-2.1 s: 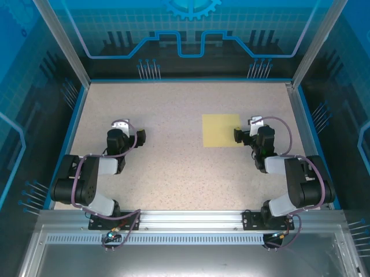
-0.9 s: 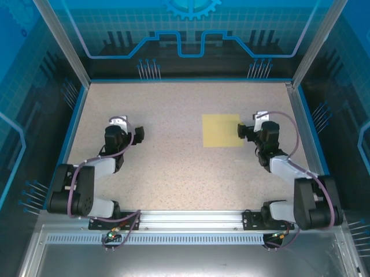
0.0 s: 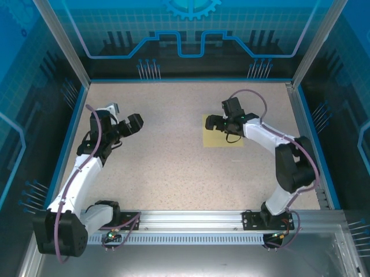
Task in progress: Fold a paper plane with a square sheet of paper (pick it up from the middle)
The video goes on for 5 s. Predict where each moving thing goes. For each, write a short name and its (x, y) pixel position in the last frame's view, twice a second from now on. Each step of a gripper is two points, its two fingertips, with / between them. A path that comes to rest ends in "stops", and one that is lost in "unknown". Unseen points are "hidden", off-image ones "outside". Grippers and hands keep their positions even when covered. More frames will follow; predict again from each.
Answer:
yellow square paper sheet: (222, 130) (221, 130) (219, 150) (222, 163) (223, 165) (223, 165) (224, 165) (223, 165) (208, 161) (188, 157) (192, 161)
robot's left gripper: (122, 125)/(139, 118) (125, 129)/(141, 122) (126, 130)/(142, 122) (144, 135)/(160, 128) (149, 147)/(164, 140) (149, 150)/(165, 142) (149, 150)/(165, 142) (149, 151)/(164, 143) (152, 153)/(167, 145) (164, 148)/(173, 143) (168, 153)/(177, 148)
robot's right gripper: (210, 124)/(228, 128) (203, 128)/(220, 133) (199, 152)/(217, 153) (211, 165)/(231, 165) (213, 162)/(231, 163) (212, 165)/(230, 165) (213, 166)/(229, 167) (215, 165)/(228, 166) (201, 155)/(204, 156) (189, 156)/(192, 157) (194, 159)/(199, 161)

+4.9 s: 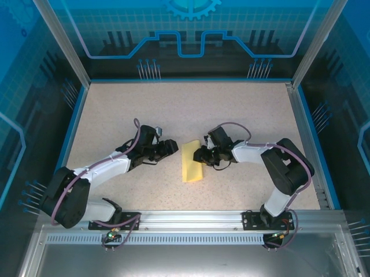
robot's left gripper: (168, 153)/(177, 148) (168, 153)/(177, 148) (168, 153)/(177, 149) (168, 154)/(176, 150) (171, 156)/(177, 153) (178, 157)/(181, 155) (182, 158)/(183, 157) (184, 159)/(184, 159) stops
robot's right gripper: (194, 159)/(198, 161) (193, 160)/(199, 161) (192, 160)/(200, 162) (192, 161)/(200, 162) (192, 161)/(200, 162) (192, 161)/(201, 162) (192, 161)/(201, 162) (192, 161)/(201, 162) (192, 161)/(201, 162) (197, 156)/(207, 158) (191, 155)/(195, 156)

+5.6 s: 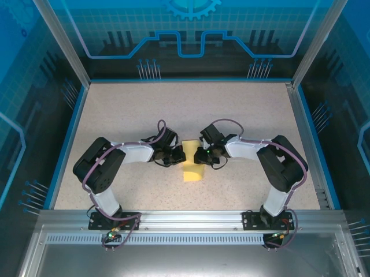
robot's right gripper: (196, 162)/(200, 162) (200, 162)/(203, 163) (199, 168)/(200, 168) (198, 171)/(198, 171) (200, 177)/(200, 178) (200, 177)/(201, 177) (197, 157)/(198, 157) (200, 156)/(200, 156) (198, 150)/(198, 150) (196, 144)/(196, 144) (198, 143)/(198, 143)

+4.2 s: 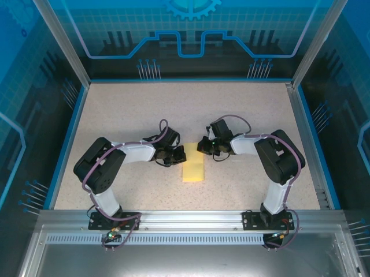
robot's right gripper: (198, 149)/(198, 149) (197, 145)/(197, 145) (200, 140)/(201, 140) (201, 142)/(202, 142) (206, 137)/(208, 138) (197, 156)/(199, 156) (202, 147)/(203, 147) (192, 142)/(194, 143) (197, 146)/(198, 146) (207, 133)/(208, 134) (199, 161)/(199, 161)

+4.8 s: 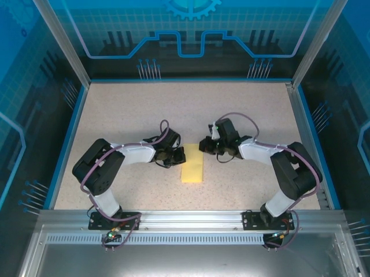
robot's left gripper: (183, 162)/(183, 162) (183, 162)/(183, 162) (182, 162)/(183, 162) (182, 162)/(183, 162) (182, 162)/(183, 162) (182, 162)/(183, 162) (180, 162)/(184, 161) (177, 166)/(182, 164) (173, 167)/(180, 165) (188, 176)/(193, 175) (203, 176)/(204, 176)
robot's right gripper: (199, 147)/(200, 147) (199, 169)/(199, 169) (199, 174)/(199, 174) (196, 178)/(196, 178) (203, 182)/(204, 182) (195, 157)/(196, 157) (203, 155)/(204, 155) (195, 151)/(196, 151) (194, 151)/(195, 151) (215, 156)/(217, 156) (208, 161)/(208, 161)

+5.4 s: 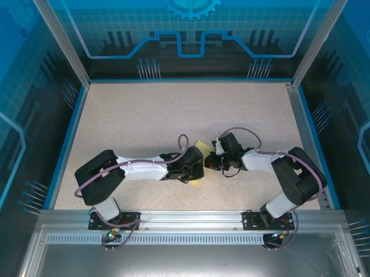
robot's left gripper: (201, 174)/(201, 174) (200, 175)/(201, 175) (198, 177)/(199, 177) (198, 178)/(199, 178) (198, 178)/(198, 178) (198, 178)/(198, 178) (198, 178)/(198, 178) (199, 178)/(199, 177) (202, 173)/(202, 173) (199, 177)/(199, 177) (191, 187)/(192, 187)
robot's right gripper: (205, 165)/(205, 165) (204, 165)/(204, 165) (204, 165)/(204, 165) (204, 165)/(204, 165) (209, 156)/(209, 156) (219, 142)/(219, 142) (208, 156)/(208, 156) (205, 161)/(205, 161) stops

